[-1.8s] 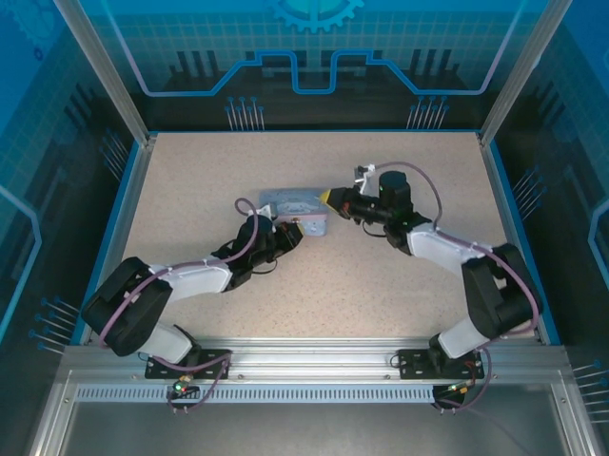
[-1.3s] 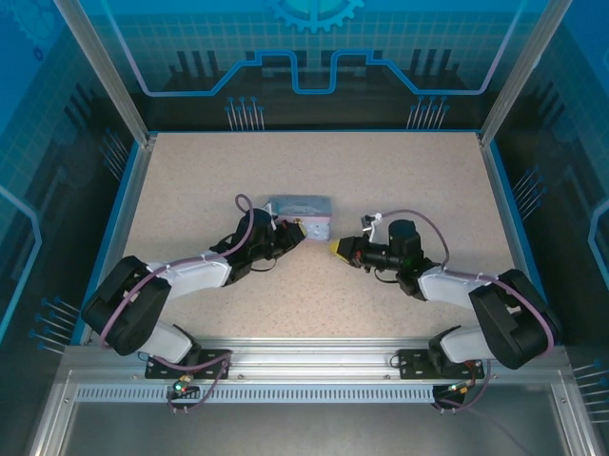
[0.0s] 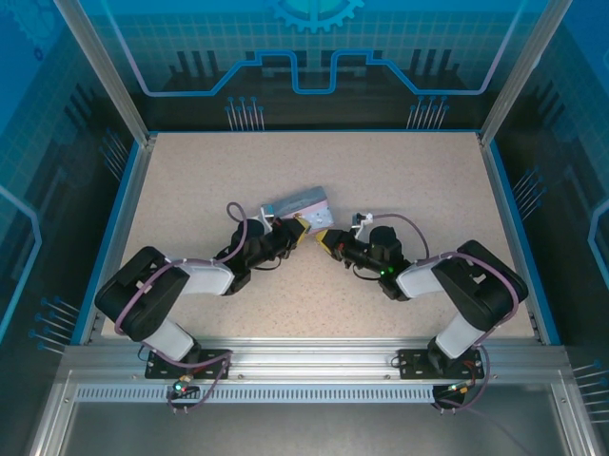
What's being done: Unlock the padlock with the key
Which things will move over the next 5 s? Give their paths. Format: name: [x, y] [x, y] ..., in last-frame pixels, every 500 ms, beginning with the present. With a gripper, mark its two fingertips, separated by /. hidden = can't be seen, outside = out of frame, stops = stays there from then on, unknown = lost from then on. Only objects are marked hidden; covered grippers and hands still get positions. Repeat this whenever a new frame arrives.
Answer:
robot's right gripper: [318, 236]/[318, 236] [318, 234]/[318, 234] [318, 234]/[318, 234] [319, 232]/[319, 232] [318, 231]/[318, 231] [318, 232]/[318, 232] [318, 232]/[318, 232] [316, 230]/[316, 230] [312, 228]/[312, 228] [312, 223]/[312, 223] [310, 221]/[310, 221]

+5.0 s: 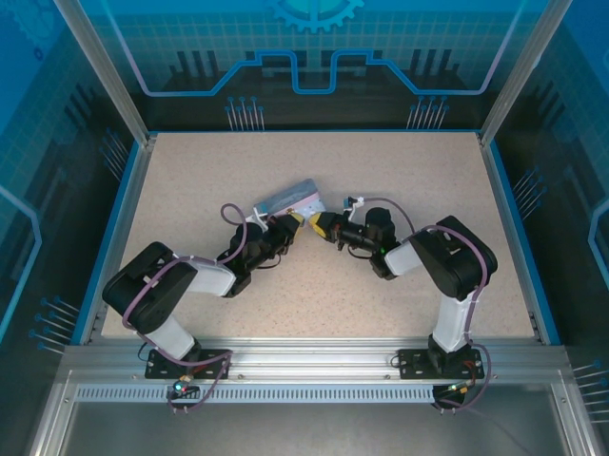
blue cartoon tin box: [290, 207] [288, 206] [286, 205] [291, 208] [296, 212] [301, 213] stops
small blue padlock: [295, 219] [295, 219] [294, 220] [298, 225] [303, 229] stops
small metal key: [303, 227] [302, 227] [301, 227] [305, 231] [309, 236] stops
robot's left gripper: [301, 221]/[302, 220] [296, 223]/[297, 222] [299, 225]/[299, 224] [302, 232]/[302, 231] [304, 230]/[304, 228] [307, 232]/[307, 230] [307, 233]/[307, 231] [308, 231]/[308, 230] [308, 229]/[308, 228] [306, 234]/[307, 233] [306, 235]/[307, 233]
robot's right gripper: [310, 221]/[310, 221] [301, 223]/[301, 223] [298, 214]/[301, 225] [315, 225]/[326, 230] [314, 245]/[325, 235] [311, 251]/[320, 241] [309, 241]/[312, 238] [312, 239]/[312, 239] [312, 234]/[318, 233] [313, 244]/[321, 236] [309, 244]/[316, 237]

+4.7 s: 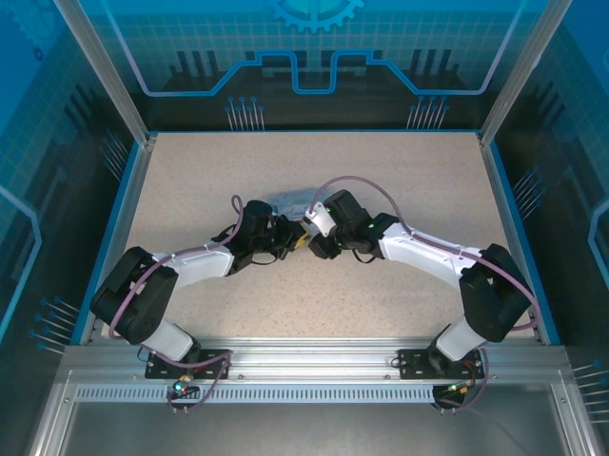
robot's left gripper: [306, 235]/[306, 234] [306, 235]/[306, 234] [308, 231]/[309, 230] [296, 247]/[312, 227] [275, 226]/[296, 206] [271, 220]/[294, 202] [269, 217]/[291, 198] [270, 217]/[292, 198] [271, 215]/[293, 196] [254, 224]/[283, 210] [259, 228]/[288, 216]
robot's right gripper: [313, 245]/[321, 237] [309, 243]/[312, 240] [312, 239]/[315, 238] [316, 246]/[323, 244] [309, 236]/[319, 236] [315, 251]/[325, 250] [307, 246]/[316, 244] [308, 246]/[315, 244] stops

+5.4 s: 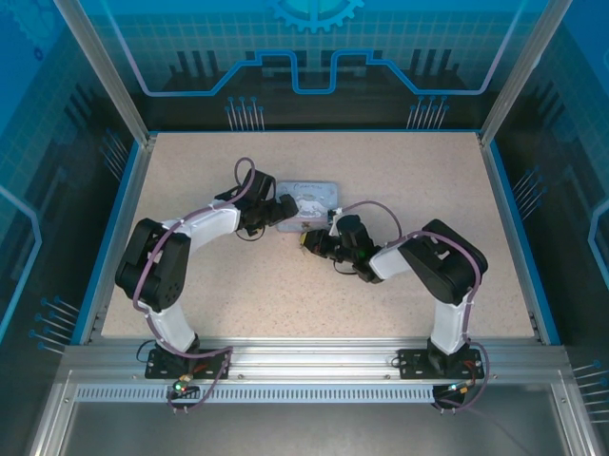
blue cartoon tin box: [307, 206] [310, 211] [312, 216] [315, 221] [318, 220] [320, 218] stops
small blue padlock: [304, 236] [315, 238] [325, 241] [335, 243] [338, 241] [341, 238] [343, 236] [344, 232] [358, 229] [377, 235] [380, 236]
small metal key: [303, 248] [313, 250] [324, 251] [334, 253] [336, 251] [339, 249] [340, 246] [340, 242] [353, 240] [366, 241] [367, 240]
robot's left gripper: [264, 226]/[291, 213] [266, 229]/[293, 215] [267, 214]/[296, 202] [274, 239]/[305, 234] [274, 237]/[305, 232] [277, 235]/[308, 230] [279, 235]/[310, 229] [280, 234]/[310, 229] [281, 234]/[311, 228] [266, 221]/[298, 215] [200, 207]/[236, 202]
robot's right gripper: [303, 240]/[304, 240] [309, 242]/[310, 242] [335, 244]/[336, 245] [337, 246]/[338, 246] [341, 244]/[342, 244] [343, 241]/[343, 241] [344, 239]/[344, 239] [346, 233]/[346, 233] [359, 231]/[360, 232] [390, 223]/[407, 242] [430, 213]/[460, 230]

